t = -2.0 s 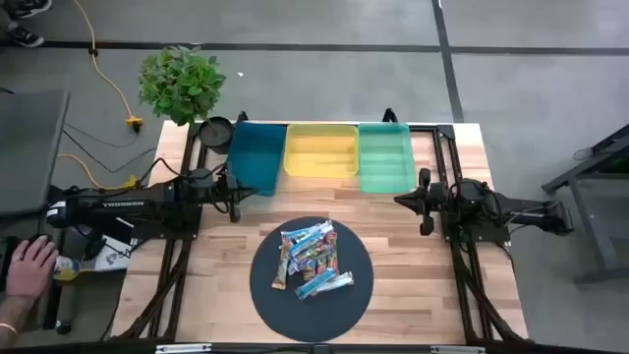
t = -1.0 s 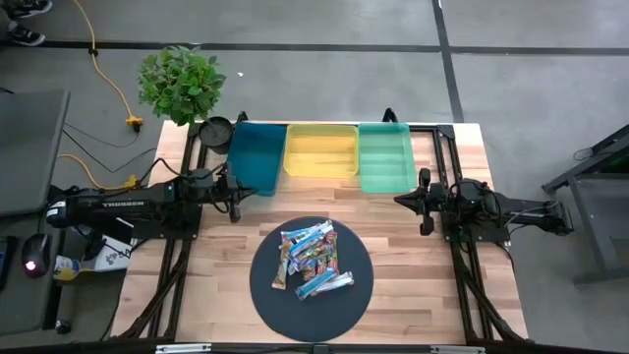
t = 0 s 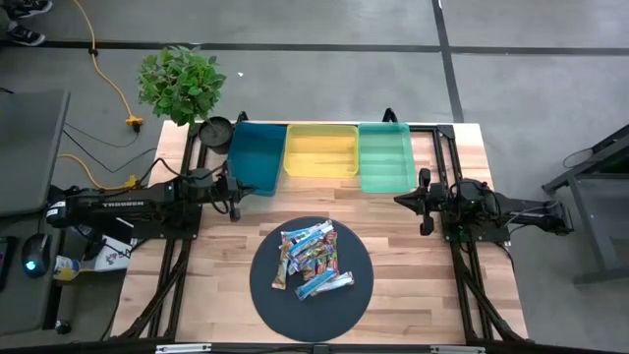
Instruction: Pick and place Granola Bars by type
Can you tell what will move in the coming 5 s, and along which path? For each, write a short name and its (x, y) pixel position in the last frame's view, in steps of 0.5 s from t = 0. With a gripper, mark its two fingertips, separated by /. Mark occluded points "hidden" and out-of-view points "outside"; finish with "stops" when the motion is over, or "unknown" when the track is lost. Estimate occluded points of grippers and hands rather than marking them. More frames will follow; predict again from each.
robot's right gripper: (393, 200)/(393, 200) (393, 200)/(393, 200) (393, 200)/(393, 200) (394, 193)/(394, 193) (395, 192)/(395, 192) (394, 175)/(394, 175) (351, 216)/(351, 216) (332, 239)/(332, 239) (323, 266)/(323, 266) (330, 284)/(329, 283) (326, 285)/(320, 273)

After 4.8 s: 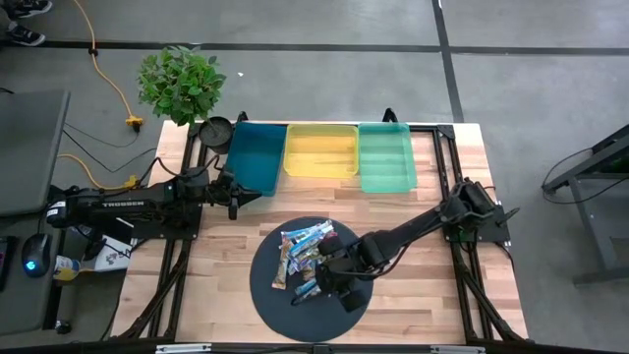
light blue granola bar: (316, 284) (316, 284) (316, 284) (316, 284) (316, 284) (316, 284) (316, 284) (300, 284) (281, 285) (261, 285) (246, 239)
robot's right gripper: (330, 285)/(326, 276) (322, 288)/(315, 274) (321, 286)/(314, 273) (321, 290)/(314, 277) (322, 289)/(316, 278) (321, 291)/(316, 282) (320, 290)/(317, 284) (312, 295)/(310, 290) (300, 312)/(298, 309) (268, 294)/(264, 292) (248, 249)/(244, 245)

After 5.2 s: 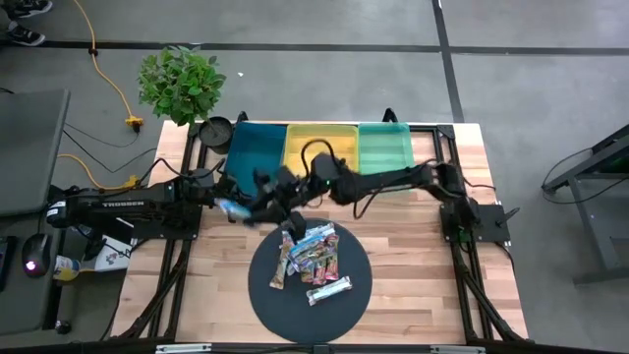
light blue granola bar: (239, 211) (287, 119) (367, 98) (380, 116) (383, 140) (386, 164) stops
robot's left gripper: (260, 201)/(260, 201) (260, 201)/(260, 201) (260, 202)/(260, 202) (260, 202)/(260, 202) (259, 209)/(259, 209) (259, 209)/(259, 209) (263, 194)/(263, 196) (253, 178)/(246, 194) (217, 157)/(217, 177) (212, 156)/(213, 174) (211, 153)/(213, 171)
robot's right gripper: (243, 218)/(240, 212) (288, 127)/(291, 121) (369, 103)/(375, 100) (379, 128)/(383, 126) (381, 156)/(385, 154) (384, 162)/(388, 159) (366, 165)/(372, 161) (355, 157)/(360, 151) (338, 192)/(338, 181) (329, 217)/(327, 203) (322, 249)/(317, 236)

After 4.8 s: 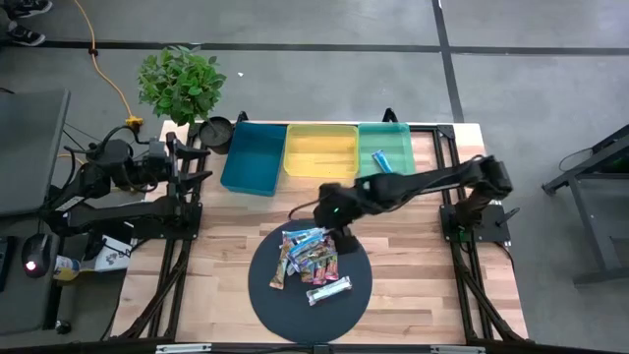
blue and silver granola bar: (310, 240) (310, 240) (310, 240) (310, 240) (310, 240) (310, 240) (310, 240) (310, 239) (292, 235) (264, 224) (252, 203)
robot's right gripper: (322, 236)/(319, 223) (311, 248)/(307, 235) (299, 241)/(294, 229) (308, 247)/(303, 236) (306, 251)/(300, 240) (312, 254)/(306, 243) (309, 252)/(304, 242) (308, 251)/(306, 246) (293, 245)/(292, 241) (260, 231)/(256, 230) (251, 212)/(246, 210)

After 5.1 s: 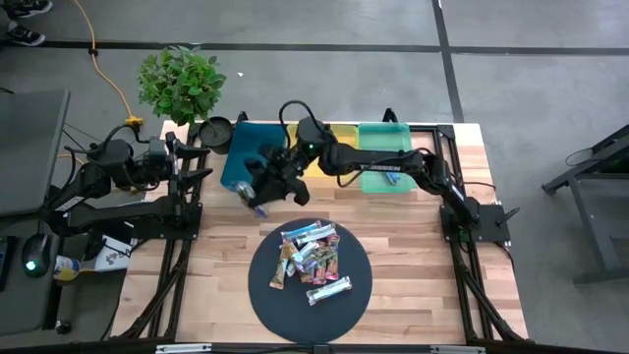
blue and silver granola bar: (251, 199) (258, 155) hidden hidden (386, 142) (395, 159) stops
robot's right gripper: (248, 205)/(244, 202) (255, 161)/(253, 156) (333, 116)/(336, 111) (375, 118)/(379, 115) (383, 147)/(387, 145) (397, 163)/(402, 161) (390, 161)/(395, 158) (372, 159)/(379, 155) (334, 147)/(338, 141) (318, 202)/(316, 190) (324, 244)/(321, 233)

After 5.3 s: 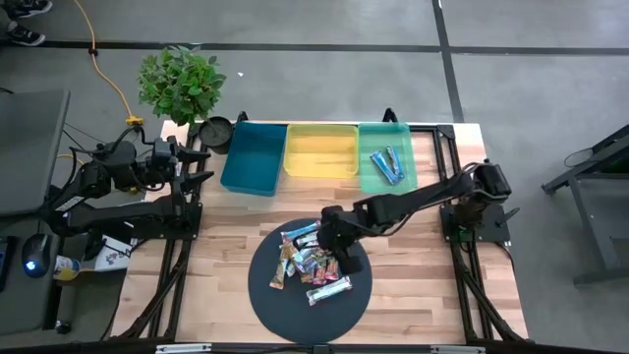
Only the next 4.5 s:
dark blue patterned granola bar: (313, 258) (313, 258) (313, 258) (313, 258) (313, 258) (313, 258) (312, 253) (306, 222) (305, 168) hidden
robot's right gripper: (327, 257)/(324, 246) (323, 261)/(318, 251) (323, 259)/(319, 250) (322, 262)/(318, 252) (322, 261)/(319, 251) (322, 260)/(320, 256) (320, 260)/(319, 256) (298, 224)/(297, 219) (323, 157)/(325, 152) (360, 121)/(363, 117)

